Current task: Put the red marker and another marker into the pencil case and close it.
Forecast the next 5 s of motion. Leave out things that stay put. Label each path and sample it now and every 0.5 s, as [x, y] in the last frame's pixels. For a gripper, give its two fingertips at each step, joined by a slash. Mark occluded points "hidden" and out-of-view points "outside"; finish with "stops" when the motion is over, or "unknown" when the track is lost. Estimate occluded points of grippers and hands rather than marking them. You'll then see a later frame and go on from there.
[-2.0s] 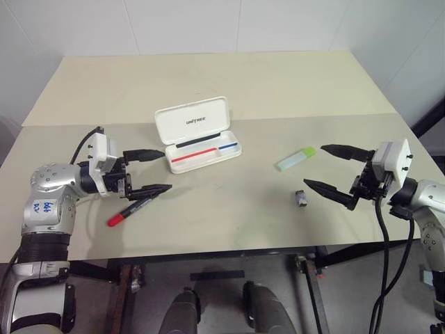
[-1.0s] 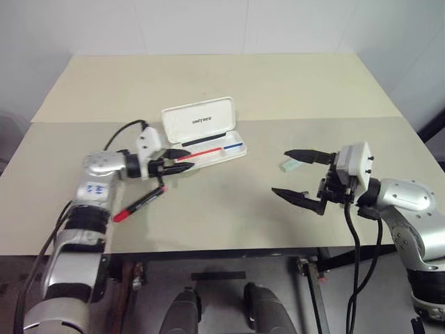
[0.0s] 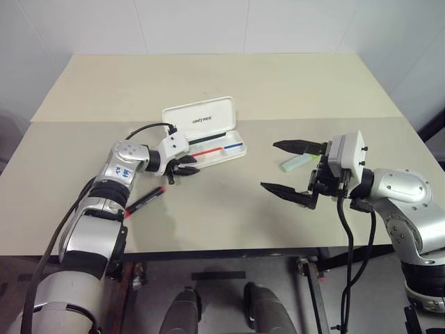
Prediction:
white pencil case: [202, 134] [206, 135] [211, 151] [217, 163] [220, 168] [218, 168] stops
black marker with red cap: [136, 206] [136, 206] [136, 206] [136, 206] [136, 206] [136, 206] [136, 206] [136, 206] [136, 206] [138, 202] [164, 176]
left gripper: [197, 161]/[200, 170] [200, 164]/[203, 170] [199, 179]/[201, 185] [203, 193]/[204, 199] [204, 195]/[206, 203] [196, 186]/[200, 201] [189, 177]/[194, 199] [154, 183]/[162, 201] [139, 193]/[148, 208] [144, 196]/[147, 202] [168, 170]/[172, 177]
right gripper: [273, 144]/[260, 183] [273, 139]/[260, 180] [273, 139]/[261, 179] [270, 143]/[257, 182] [265, 145]/[253, 183] [260, 146]/[248, 184] [255, 147]/[243, 185] [253, 150]/[242, 187] stops

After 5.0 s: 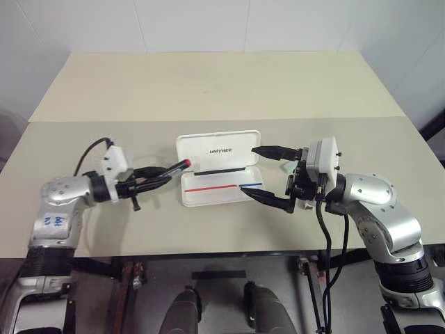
black marker with red cap: [164, 176] [209, 180] [218, 175] [214, 180] [214, 174] [212, 173] stops
green highlighter: [299, 159] [299, 159] [299, 159] [299, 159] [299, 159] [299, 159] [299, 159] [298, 159] [296, 159] [291, 158] [284, 154]
left gripper: [168, 170]/[172, 177] [212, 175]/[215, 184] [220, 171]/[222, 180] [224, 166]/[227, 192] [235, 162]/[238, 192] [234, 154]/[235, 189] [222, 148]/[224, 187] [216, 147]/[219, 186] stops
right gripper: [251, 150]/[241, 189] [256, 150]/[242, 187] [263, 149]/[245, 186] [264, 148]/[246, 183] [289, 110]/[257, 132] [300, 150]/[271, 152] [298, 150]/[271, 150] [298, 153]/[273, 151] [300, 162]/[278, 157] [294, 162]/[278, 156] [284, 160]/[269, 157]

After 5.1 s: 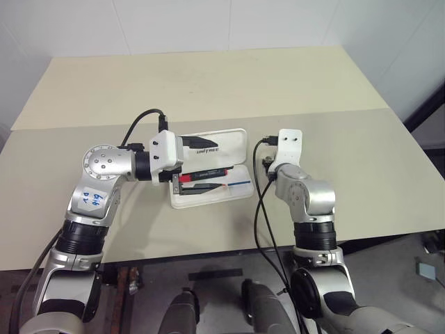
green highlighter: [282, 153] [275, 145] [298, 137] [303, 139] [291, 147] [231, 179] [212, 180] [202, 182] [203, 186] stops
left gripper: [218, 145]/[222, 185] [218, 145]/[222, 185] [214, 145]/[219, 184] [199, 143]/[206, 179] [171, 147]/[180, 179] [163, 169]/[166, 205] [164, 176]/[168, 211] [166, 177]/[168, 212] [167, 179]/[169, 213] [168, 180]/[170, 214] [172, 179]/[174, 214]
right gripper: [282, 159]/[267, 158] [282, 159]/[271, 159] [307, 154]/[297, 156] [320, 156]/[308, 161] [312, 158]/[302, 167] [253, 176]/[250, 187] [231, 172]/[230, 182] [223, 171]/[222, 183] [222, 169]/[222, 189] [216, 161]/[221, 192] [231, 152]/[230, 187]

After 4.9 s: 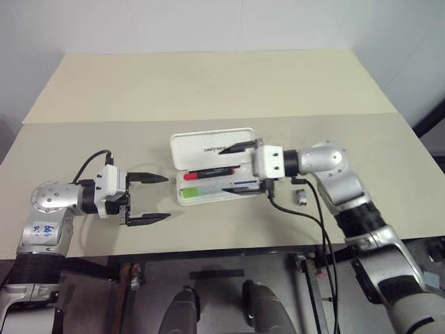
small purple and black eraser: [300, 197] [300, 197] [300, 197] [300, 197] [292, 189] [268, 168] [251, 183] [247, 184] stops
left gripper: [170, 180]/[171, 214] [180, 177]/[184, 212] [192, 173]/[195, 207] [193, 171]/[196, 204] [193, 171]/[196, 204] [190, 173]/[194, 206] [189, 175]/[193, 210] [189, 175]/[193, 210] [189, 174]/[193, 207] [179, 174]/[181, 185] [170, 175]/[170, 177]
right gripper: [218, 153]/[222, 190] [281, 149]/[261, 175] [316, 181]/[289, 192] [309, 195]/[285, 199] [298, 186]/[288, 190] [269, 164]/[263, 171] [250, 178]/[247, 187] [243, 175]/[242, 192] [244, 161]/[243, 195] [268, 161]/[261, 196] [270, 157]/[263, 193]

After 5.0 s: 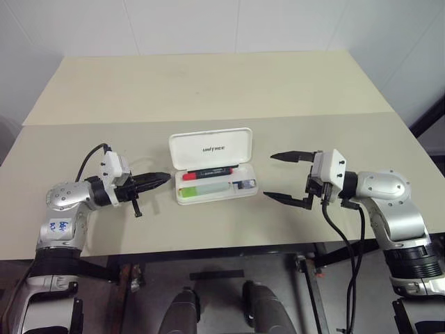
white pencil case: [213, 166] [213, 166] [213, 167] [213, 167] [213, 167] [213, 167] [215, 166] [215, 166] [215, 166] [215, 168] [219, 175]
left gripper: [170, 175]/[170, 177] [195, 177]/[197, 180] [198, 185]/[200, 187] [197, 190]/[198, 192] [193, 193]/[193, 196] [195, 201]/[195, 204] [197, 189]/[197, 191] [174, 170]/[174, 173] [174, 155]/[175, 157] [188, 146]/[189, 149] [201, 165]/[202, 168]
right gripper: [270, 157]/[263, 193] [269, 152]/[260, 189] [270, 153]/[260, 189] [267, 154]/[257, 189] [264, 154]/[254, 190] [260, 152]/[250, 188] [258, 153]/[248, 188] [257, 156]/[248, 191] [260, 156]/[251, 192] stops

